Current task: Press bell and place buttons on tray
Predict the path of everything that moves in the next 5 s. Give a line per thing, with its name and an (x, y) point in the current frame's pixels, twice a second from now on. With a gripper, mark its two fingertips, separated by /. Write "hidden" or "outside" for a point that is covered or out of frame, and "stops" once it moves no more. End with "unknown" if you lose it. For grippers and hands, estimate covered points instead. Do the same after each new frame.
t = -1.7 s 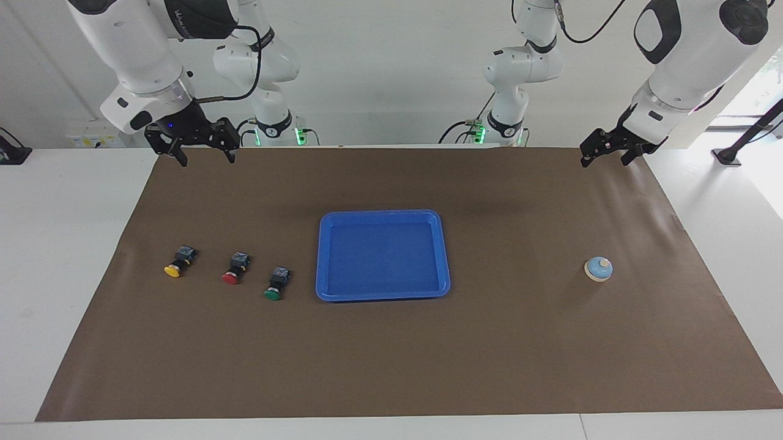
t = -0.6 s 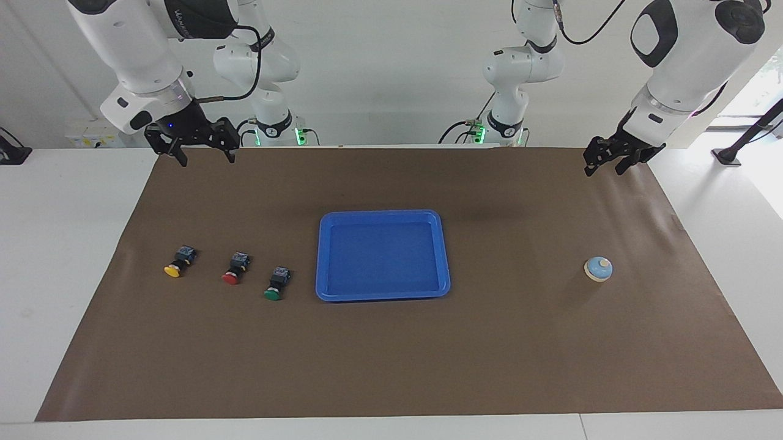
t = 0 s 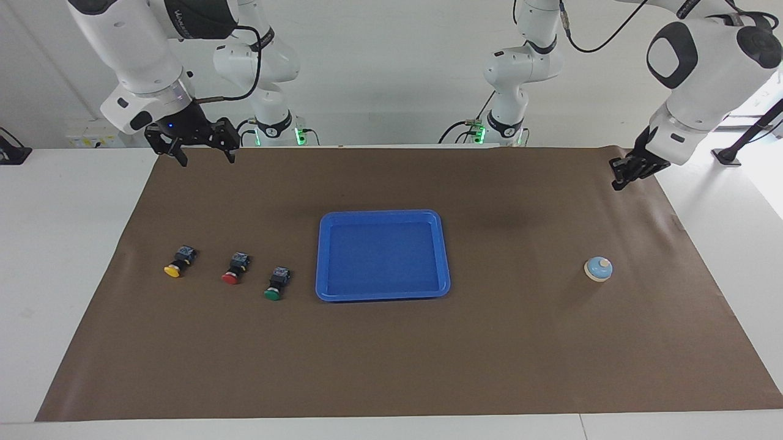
robot's left gripper: (626, 198)/(626, 198) (624, 239)/(624, 239) (613, 260)/(614, 260) (605, 250)/(612, 249) (601, 190)/(636, 187) (591, 188)/(627, 186) (587, 184)/(624, 182) (588, 180)/(624, 177) (588, 180)/(625, 177) (587, 179)/(624, 177) (591, 173)/(628, 171)
robot's right gripper: (186, 162)/(230, 159) (186, 162)/(230, 159) (186, 162)/(230, 159) (186, 162)/(230, 159) (186, 162)/(230, 159) (182, 161)/(226, 159) (189, 170)/(233, 168) (248, 229)/(286, 228) (259, 272)/(292, 273) (267, 278)/(291, 279) (274, 273)/(289, 274)

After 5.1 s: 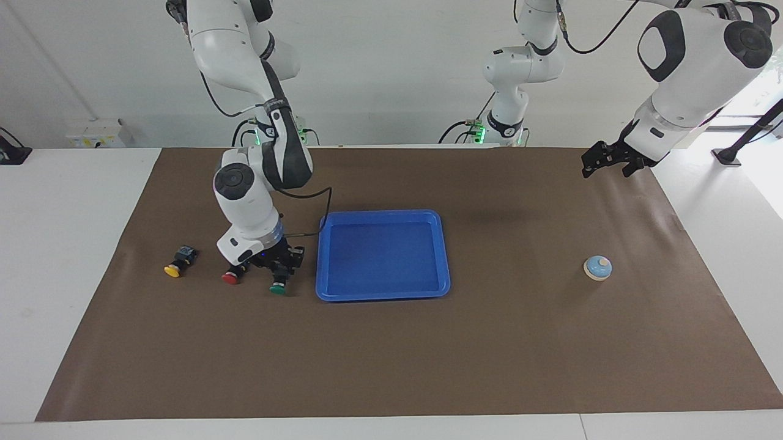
green push button: (280, 279) (316, 267) (343, 259) stops
red push button: (236, 268) (236, 268) (236, 268) (236, 268) (236, 268) (236, 268) (234, 268) (238, 266) (331, 240) (378, 246) (379, 251)
robot's right gripper: (277, 271)/(292, 271) (328, 254)/(343, 253) (339, 255)/(353, 254) (321, 247)/(352, 248) (225, 247)/(262, 249) (213, 263)/(246, 266) (227, 268)/(247, 270) (240, 264)/(255, 264) (331, 239)/(347, 238) (375, 247)/(389, 247) (373, 252)/(390, 252)

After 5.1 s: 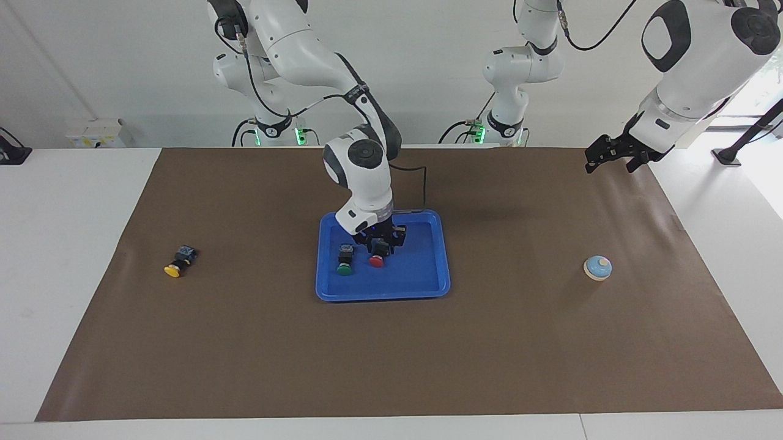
yellow push button: (180, 262) (180, 262) (180, 262) (180, 262) (180, 262) (182, 261) (195, 258) (260, 245) (383, 230) (407, 251) (407, 254)
robot's right gripper: (371, 251)/(391, 252) (319, 236)/(354, 243) (188, 248)/(226, 251) (162, 256)/(196, 261) (162, 255)/(194, 260) (177, 260)/(192, 263) (192, 256)/(208, 257) (297, 233)/(313, 235) (378, 229)/(393, 229) (402, 251)/(417, 251) (401, 249)/(421, 251)

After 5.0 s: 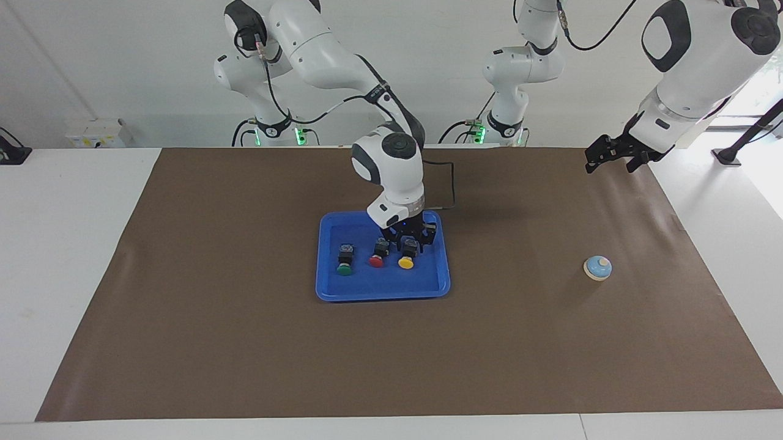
robot's left gripper: (594, 168)/(632, 166) (594, 168)/(632, 166) (594, 168)/(632, 166) (594, 168)/(632, 166) (594, 168)/(632, 166) (594, 168)/(632, 166) (594, 168)/(632, 166) (621, 188)/(636, 186) (620, 246)/(621, 246) (615, 256)/(619, 255) (606, 259)/(618, 257)
robot's right gripper: (401, 249)/(421, 251) (370, 237)/(404, 246) (263, 234)/(303, 235) (201, 207)/(244, 203) (186, 150)/(231, 147) (177, 159)/(222, 156) stops

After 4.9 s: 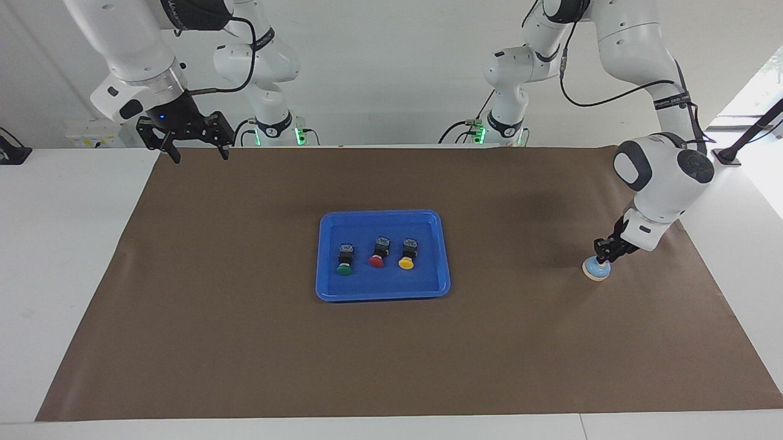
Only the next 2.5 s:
robot's left gripper: (607, 259)/(616, 258) (612, 232)/(646, 227) (620, 187)/(656, 183) (616, 186)/(653, 182) (605, 179)/(642, 177) (598, 178)/(637, 177)

